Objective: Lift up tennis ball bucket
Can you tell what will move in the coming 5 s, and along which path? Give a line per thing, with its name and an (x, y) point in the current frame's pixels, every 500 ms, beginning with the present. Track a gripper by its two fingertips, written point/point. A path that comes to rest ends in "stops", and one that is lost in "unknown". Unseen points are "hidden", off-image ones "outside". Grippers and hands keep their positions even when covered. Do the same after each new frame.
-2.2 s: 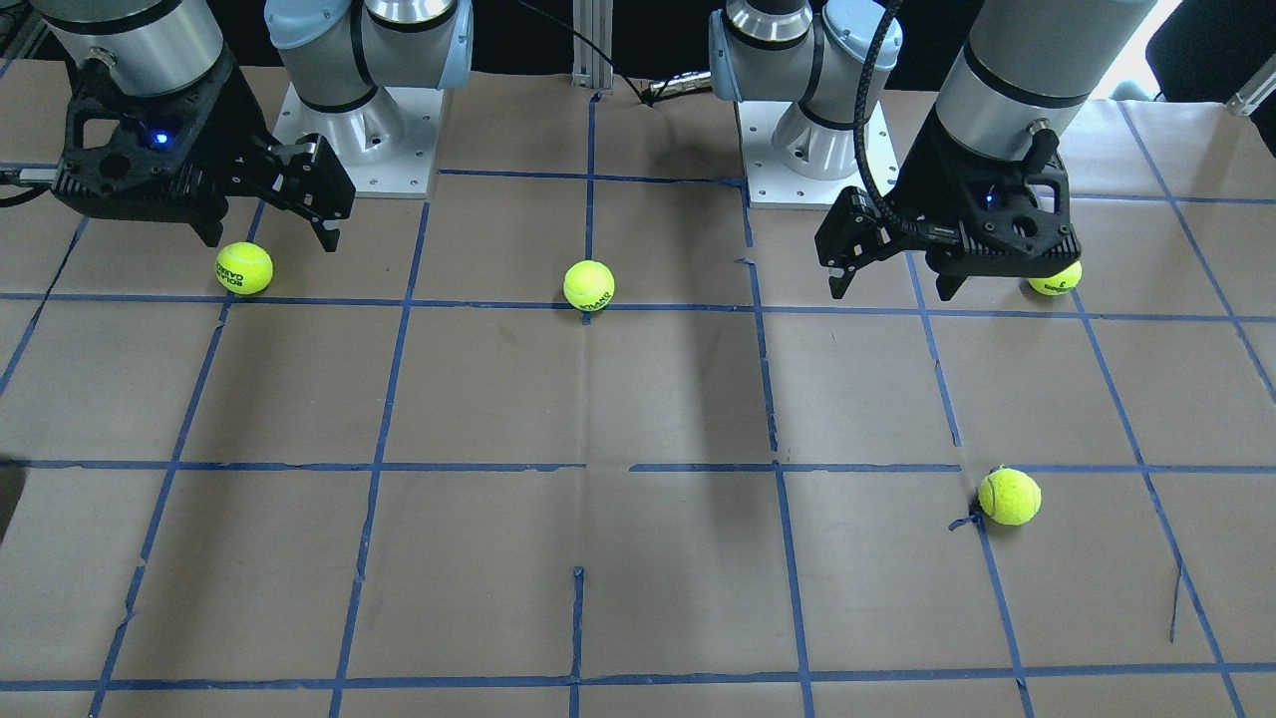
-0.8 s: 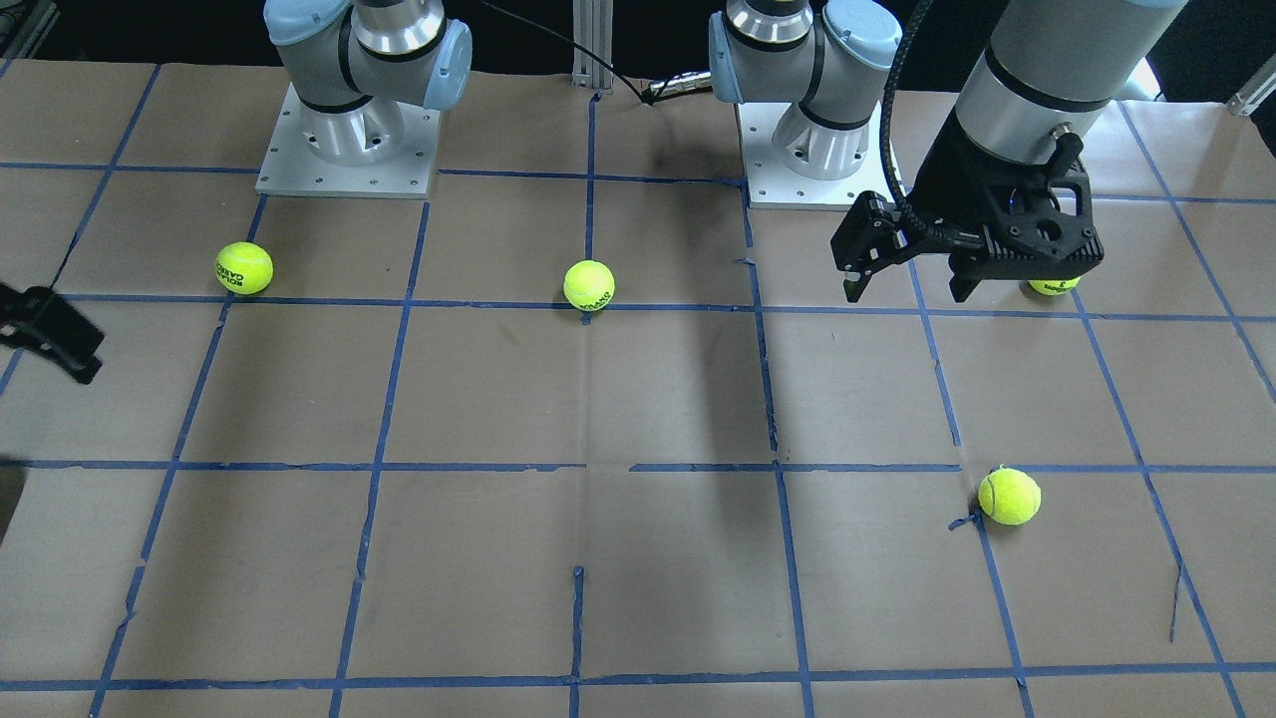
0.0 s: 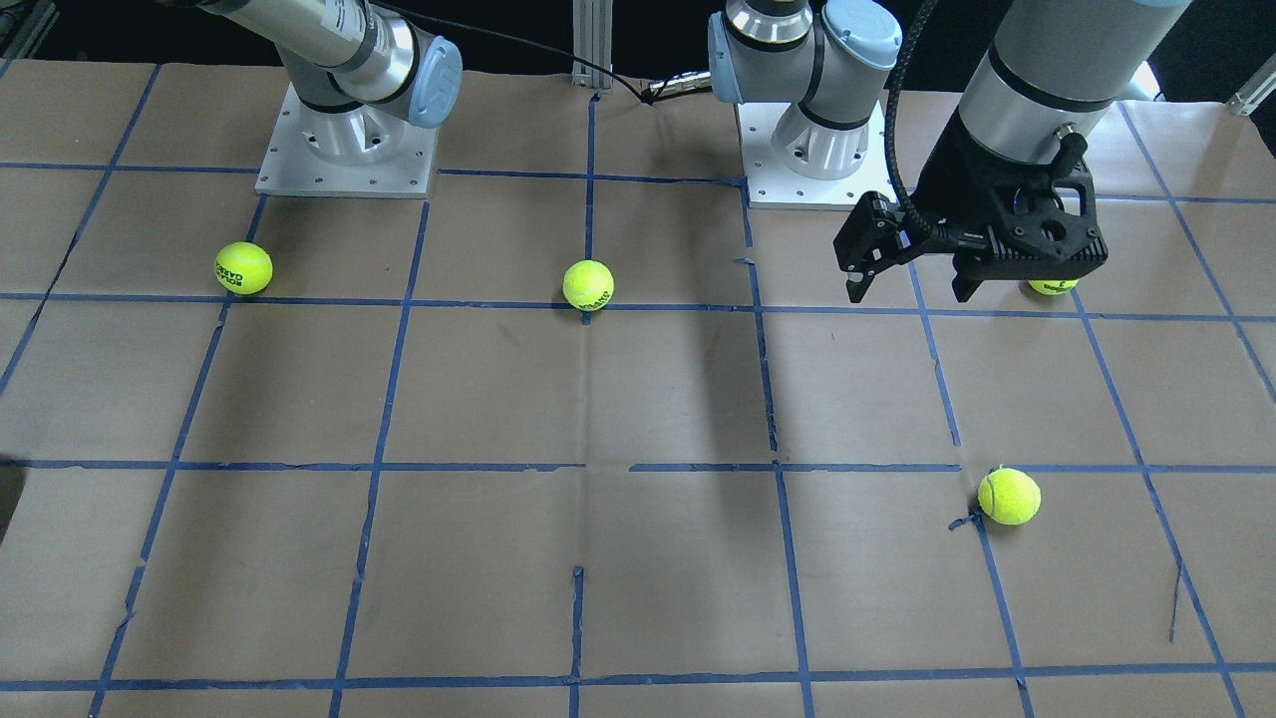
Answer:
clear tennis ball can with white label: hidden hidden hidden hidden hidden hidden hidden hidden (404, 560) (500, 534) (597, 507)
robot's right gripper: outside outside outside outside outside outside (63, 665)/outside (396, 607)/(333, 676) (586, 532)/(559, 596) (671, 497)/(670, 557) (719, 467)/(725, 525)

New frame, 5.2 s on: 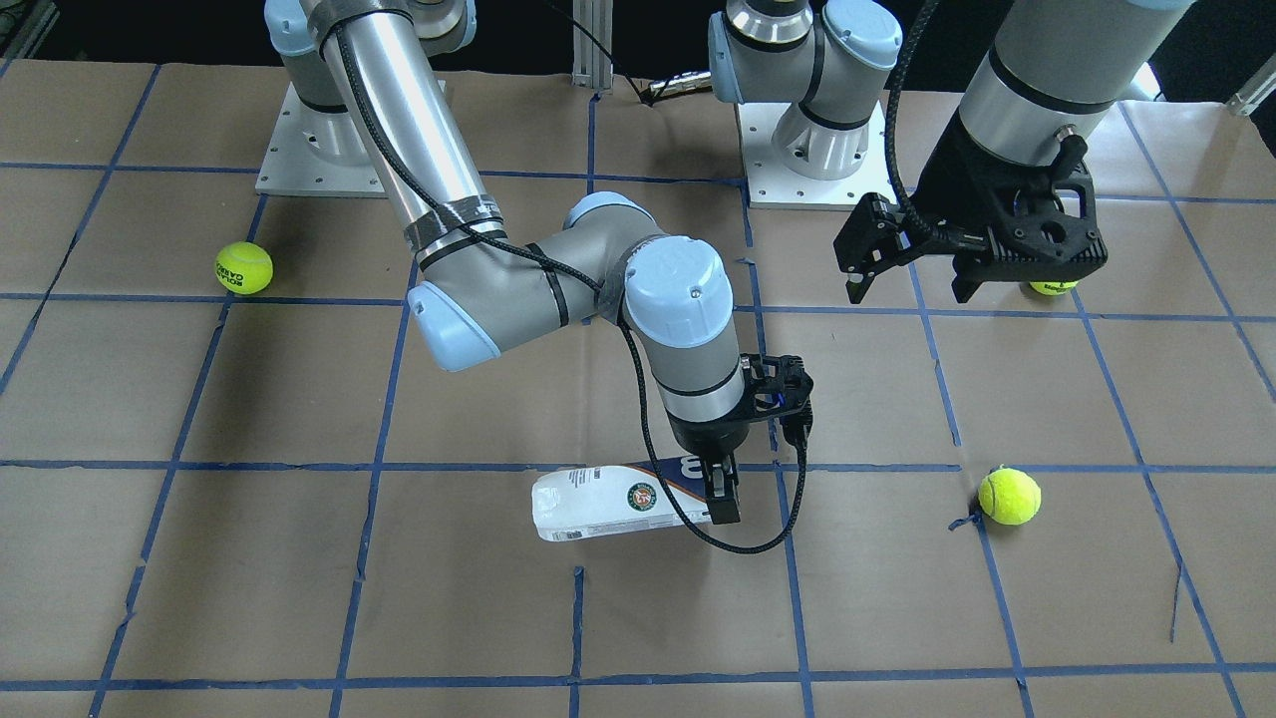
clear tennis ball can with white label: (628, 499) (641, 486) (642, 492) (642, 498) (642, 495) (642, 492) (642, 491) (642, 491) (637, 493) (646, 500) (682, 514)
robot's left gripper: (953, 297)/(855, 297) (952, 296)/(855, 297) (959, 300)/(861, 300) (940, 335)/(855, 335) (867, 408)/(794, 405) (810, 455)/(748, 447) (755, 462)/(702, 452) (731, 477)/(684, 465) (719, 479)/(678, 470) (697, 477)/(686, 475) (703, 469)/(700, 468)
robot's right gripper: (724, 461)/(729, 518) (725, 440)/(725, 507) (641, 453)/(622, 527) (412, 395)/(336, 476) (317, 241)/(212, 296) (305, 245)/(194, 256) (303, 255)/(197, 254) (303, 257)/(198, 254) (307, 255)/(203, 250) (320, 263)/(221, 248) (321, 273)/(222, 258)

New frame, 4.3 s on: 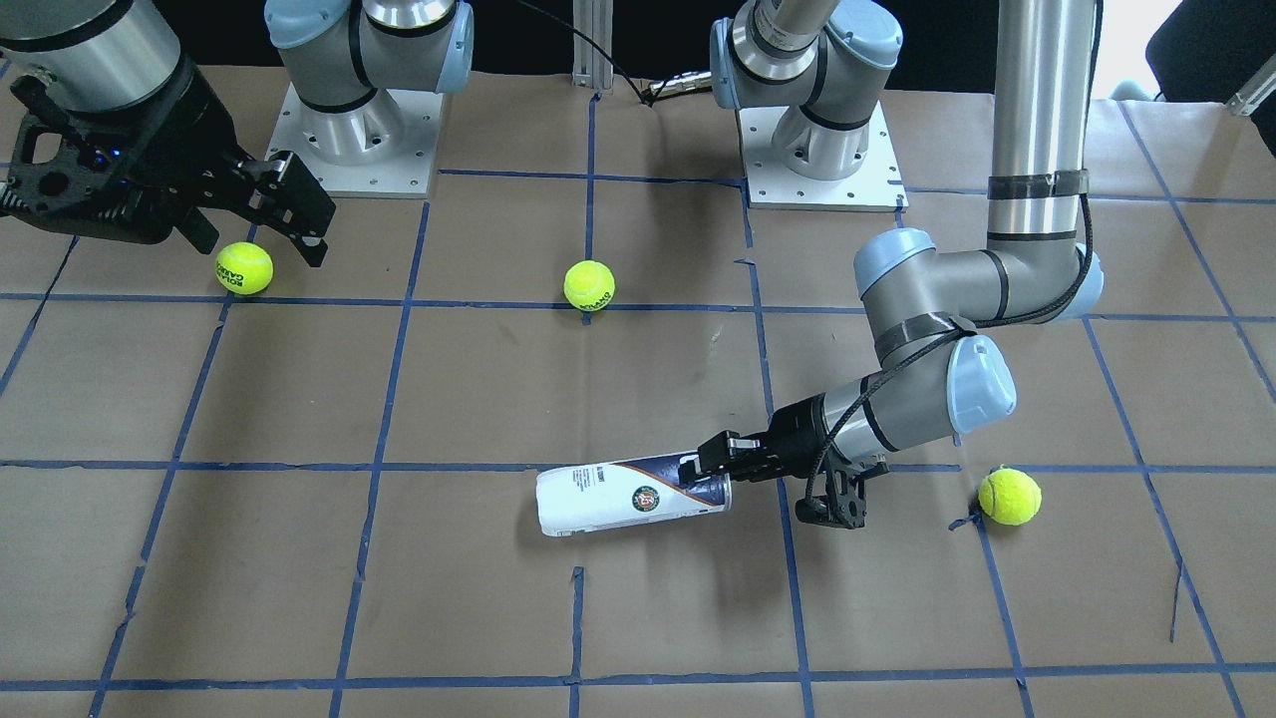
clear tennis ball can with white label: (634, 495) (670, 509) (705, 523) (741, 538) (734, 546) (723, 555) (714, 562) stops
robot's left gripper: (701, 479)/(682, 475) (701, 469)/(698, 469) (720, 469)/(716, 469) (735, 492)/(730, 491) (706, 520)/(701, 520) (677, 528)/(672, 527) (686, 529)/(643, 520) (769, 460)/(670, 445) (888, 333)/(789, 330) (922, 290)/(828, 288) (934, 289)/(842, 289)
robot's right gripper: (317, 259)/(217, 246) (321, 272)/(222, 257) (321, 273)/(222, 259) (319, 277)/(215, 270) stops

